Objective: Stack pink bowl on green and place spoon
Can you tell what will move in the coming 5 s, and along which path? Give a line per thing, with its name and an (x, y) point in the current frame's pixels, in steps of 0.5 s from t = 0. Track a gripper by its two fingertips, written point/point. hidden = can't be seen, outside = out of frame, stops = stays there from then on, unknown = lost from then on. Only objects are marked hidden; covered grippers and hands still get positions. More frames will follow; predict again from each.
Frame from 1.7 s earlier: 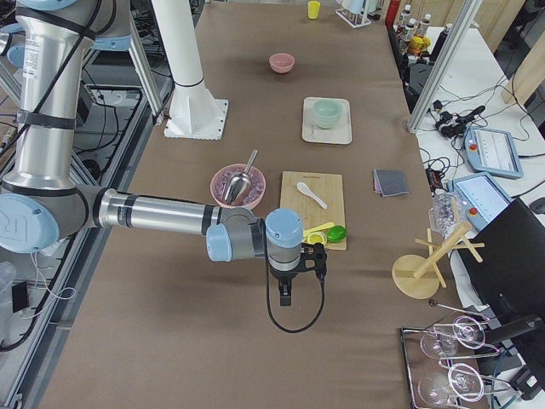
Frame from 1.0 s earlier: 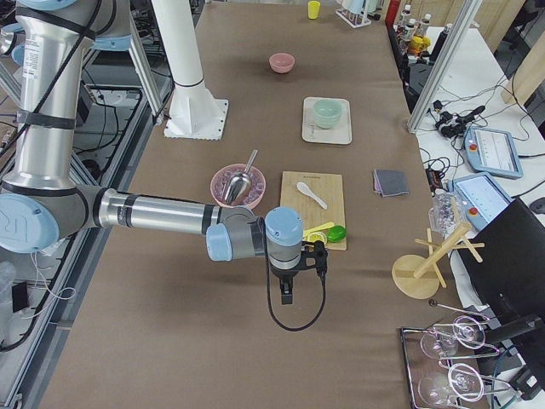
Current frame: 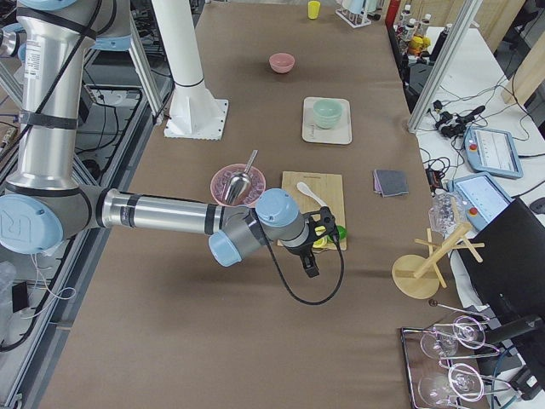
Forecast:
small pink bowl: (282, 63) (282, 63) (282, 63) (282, 63) (282, 63) (282, 63) (282, 64) (284, 65) (292, 68) (306, 80) (320, 92)
robot's left gripper: outside outside (317, 8)/(311, 12) (303, 30)/(297, 36) (293, 45)/(287, 52) (289, 52)/(285, 57) (288, 55)/(285, 58) (287, 57)/(287, 58) (297, 60)/(297, 60) (314, 70)/(314, 70) (330, 86)/(330, 86)
robot's right gripper: (306, 242)/(315, 269) (309, 234)/(318, 262) (313, 215)/(315, 241) (312, 215)/(312, 238) stops

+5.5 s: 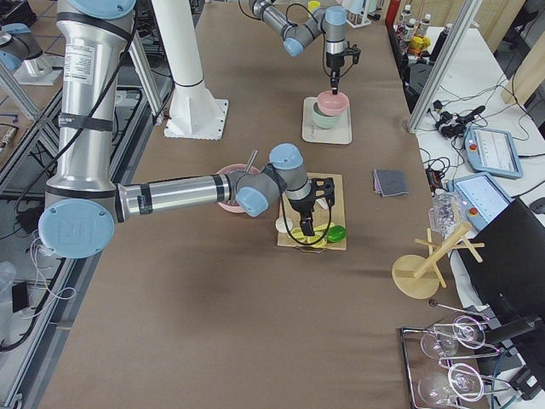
robot's left gripper: (335, 93)/(335, 93) (334, 94)/(334, 94) (332, 95)/(332, 95) (329, 97)/(329, 98) (330, 98)/(329, 98) (330, 98)/(328, 100) (334, 70)/(330, 76) (339, 27)/(331, 32) (334, 3)/(325, 8) stops
robot's right gripper: (312, 213)/(312, 235) (312, 212)/(312, 234) (312, 212)/(312, 234) (312, 212)/(312, 234) (312, 212)/(312, 234) (312, 212)/(312, 234) (318, 202)/(317, 224) (324, 186)/(317, 205) (323, 186)/(314, 202) (322, 194)/(314, 205) (321, 197)/(315, 205)

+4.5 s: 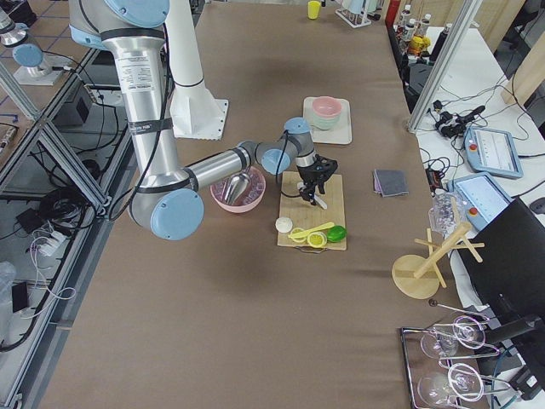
white spoon: (311, 194) (311, 194) (313, 189) (322, 170) (330, 152) (330, 132) (331, 113) (329, 106) (328, 108) (329, 110) (330, 112)
robot's right gripper: (322, 194)/(314, 205) (321, 197)/(315, 205) (321, 198)/(317, 202) (327, 189)/(325, 192) (338, 157)/(336, 160) (344, 126)/(342, 128) (346, 111)/(343, 112) (336, 110)/(334, 111) (333, 111)/(331, 112) (335, 112)/(332, 114) (344, 103)/(334, 113)

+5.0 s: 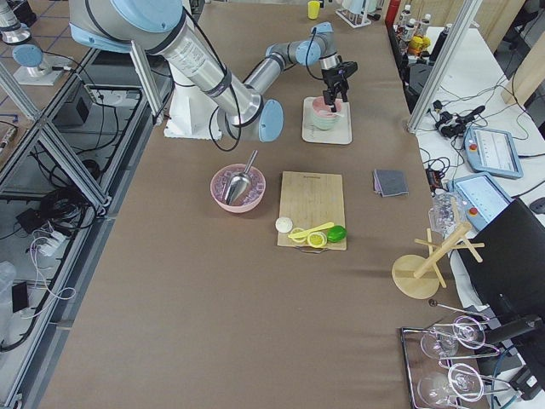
robot's left gripper: (328, 1)/(320, 7) (321, 5)/(315, 10) outside/(311, 5) outside outside outside outside stops
robot's right gripper: (345, 104)/(335, 113) (358, 119)/(353, 131) (362, 145)/(362, 160) (356, 179)/(362, 199) (326, 236)/(333, 263) (282, 278)/(283, 309) (281, 278)/(282, 309) stops

